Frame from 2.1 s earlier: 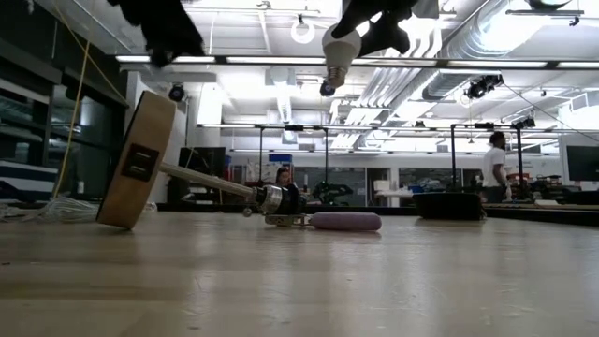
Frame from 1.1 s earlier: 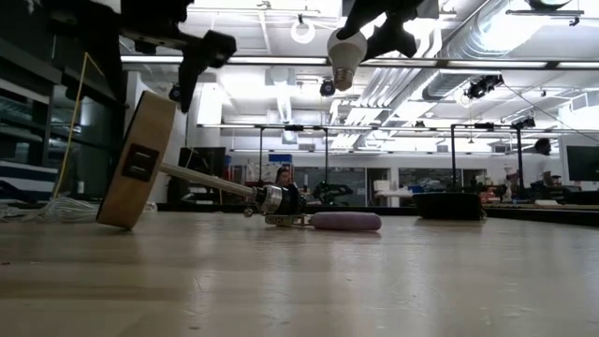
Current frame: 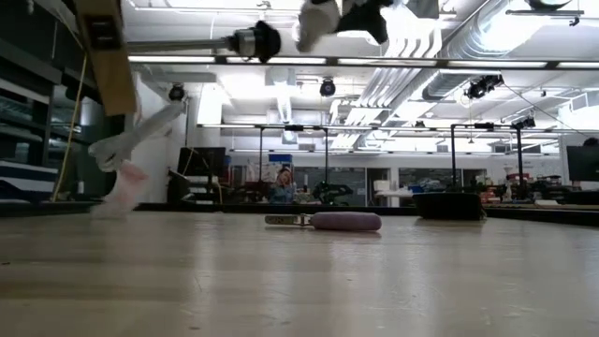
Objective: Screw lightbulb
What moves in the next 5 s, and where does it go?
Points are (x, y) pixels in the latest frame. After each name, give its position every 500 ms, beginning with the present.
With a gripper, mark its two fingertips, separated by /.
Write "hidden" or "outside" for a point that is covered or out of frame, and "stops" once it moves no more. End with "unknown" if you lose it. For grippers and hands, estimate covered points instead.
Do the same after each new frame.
white light bulb: (316, 21) hidden hidden hidden hidden hidden hidden (314, 0) (326, 23) (337, 48) (337, 51)
lamp with round wooden base: (159, 49) (162, 28) (169, 7) (178, 0) (181, 0) (190, 7) (202, 23) (213, 39) (224, 60) (234, 79) (233, 81)
robot's left gripper: (114, 20)/(91, 23) (126, 1)/(110, 9) outside outside outside outside outside/(158, 3) (188, 22)/(175, 31) (198, 40)/(186, 48) (210, 69)/(196, 75) (206, 64)/(192, 71)
robot's right gripper: (311, 3)/(320, 29) outside outside outside outside outside outside outside/(314, 9) (316, 11)/(327, 37) (331, 42)/(344, 62) (329, 38)/(342, 59)

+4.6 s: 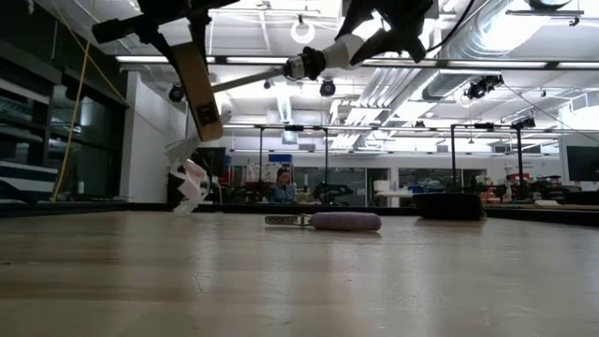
white light bulb: (339, 53) (336, 51) (335, 50) (336, 50) (337, 50) (330, 36) (322, 19) (314, 1) (326, 5) (328, 12) (330, 17)
lamp with round wooden base: (236, 82) (232, 81) (231, 81) (232, 81) (233, 81) (228, 67) (222, 50) (215, 34) (195, 60) (185, 72) (182, 73)
robot's left gripper: (210, 68)/(196, 74) (206, 64)/(190, 71) (210, 61)/(185, 72) (203, 64)/(189, 70) (203, 64)/(188, 70) (205, 63)/(191, 69) (210, 48)/(197, 54) (192, 15)/(180, 22) (157, 51)/(140, 62) (151, 51)/(134, 61) (147, 54)/(130, 64)
robot's right gripper: (331, 42)/(344, 62) (328, 38)/(342, 58) (327, 36)/(341, 57) (328, 36)/(342, 58) (328, 37)/(343, 59) (327, 33)/(344, 58) (321, 16)/(349, 60) outside/(351, 34) outside/(360, 7) outside/(374, 16) outside/(353, 6)

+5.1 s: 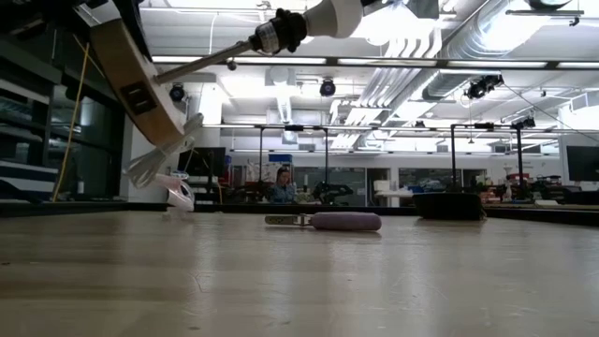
white light bulb: (331, 18) (325, 8) (319, 0) (321, 0) (327, 2) (333, 1) (335, 0) (337, 0) (339, 0) hidden hidden
lamp with round wooden base: (182, 73) (182, 62) (183, 53) (184, 52) (192, 63) (197, 67) (198, 66) (198, 65) (198, 64) (197, 58) (193, 65)
robot's left gripper: (148, 54)/(131, 63) (151, 42)/(135, 53) (149, 35)/(134, 45) (152, 33)/(136, 43) (166, 48)/(152, 58) (170, 57)/(156, 67) (163, 53)/(148, 63) (161, 53)/(146, 63) (164, 51)/(148, 61) (169, 48)/(154, 59) (164, 52)/(148, 62)
robot's right gripper: outside/(346, 9) outside/(330, 6) outside/(317, 0) outside outside/(328, 10) outside/(348, 9) outside outside outside outside outside

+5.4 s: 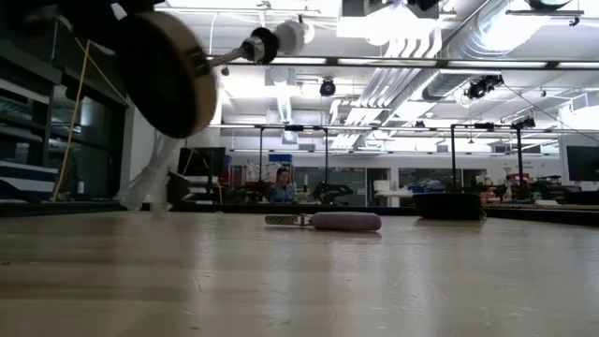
white light bulb: (286, 38) (288, 85) (277, 79) (266, 73) (267, 62) (270, 50) (267, 42) (262, 35) stops
lamp with round wooden base: (189, 71) (243, 166) (247, 164) (250, 161) (249, 160) (247, 159) (243, 157) (239, 155) stops
robot's left gripper: (169, 52)/(155, 58) (229, 158)/(223, 171) (243, 177)/(232, 200) (244, 176)/(239, 193) (240, 173)/(235, 192) (240, 176)/(233, 196) (231, 189)/(216, 210) (230, 171)/(204, 187) (178, 114)/(162, 103) (160, 143)/(165, 145) (161, 171)/(187, 167)
robot's right gripper: outside/(368, 2) outside/(378, 16) outside/(378, 16) outside/(378, 16) outside/(378, 18) outside/(379, 19) outside/(379, 19) outside/(379, 19) outside/(379, 19) outside/(383, 22) outside/(376, 37)

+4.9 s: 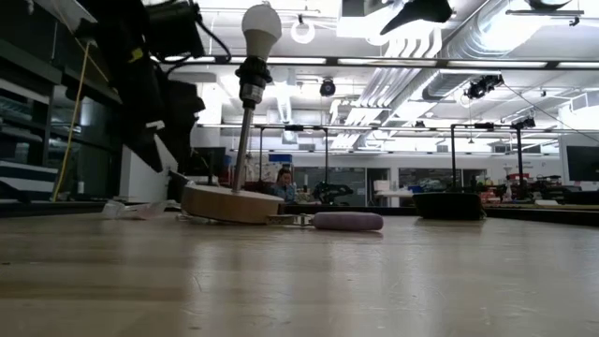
white light bulb: (260, 35) (260, 35) (226, 31) (222, 23) (217, 26) (212, 35) (202, 43) (198, 45) stops
lamp with round wooden base: (239, 154) (239, 154) (209, 154) (205, 151) (201, 152) (198, 156) (196, 158) (191, 158) stops
robot's left gripper: (162, 166)/(187, 165) (163, 189)/(195, 184) (125, 196)/(155, 206) (133, 167)/(148, 183) (136, 155)/(145, 169) (121, 164)/(141, 171) (107, 207)/(134, 211) (75, 205)/(109, 212) (90, 180)/(125, 185) (122, 141)/(147, 132) (136, 100)/(147, 78)
robot's right gripper: outside/(378, 34) (341, 5)/(372, 50) (341, 4)/(372, 49) (341, 4)/(372, 49) outside/(372, 47) outside/(373, 45) outside/(373, 45) outside/(373, 45) outside/(373, 45) outside/(367, 42) (336, 36)/(360, 69)

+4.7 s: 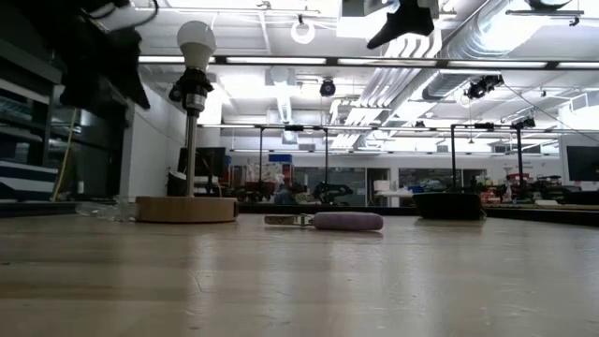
white light bulb: (197, 46) (197, 46) (197, 46) (197, 46) (212, 45) hidden hidden hidden hidden hidden hidden
lamp with round wooden base: (189, 158) (189, 158) (189, 158) (189, 158) (198, 157) (221, 86) (228, 43) (236, 0) (244, 0) (247, 0) (251, 0)
robot's left gripper: (129, 121)/(147, 104) (144, 127)/(156, 107) (166, 170)/(175, 160) (192, 175)/(204, 167) (217, 171)/(219, 171) (241, 91)/(241, 90) (250, 13)/(250, 11) outside outside outside outside
robot's right gripper: (344, 3)/(367, 49) (332, 51)/(357, 81) (323, 47)/(345, 73) (305, 18)/(327, 49) (305, 14)/(327, 46) outside/(360, 21) (317, 5)/(344, 47) outside/(287, 23) outside/(275, 6) outside outside

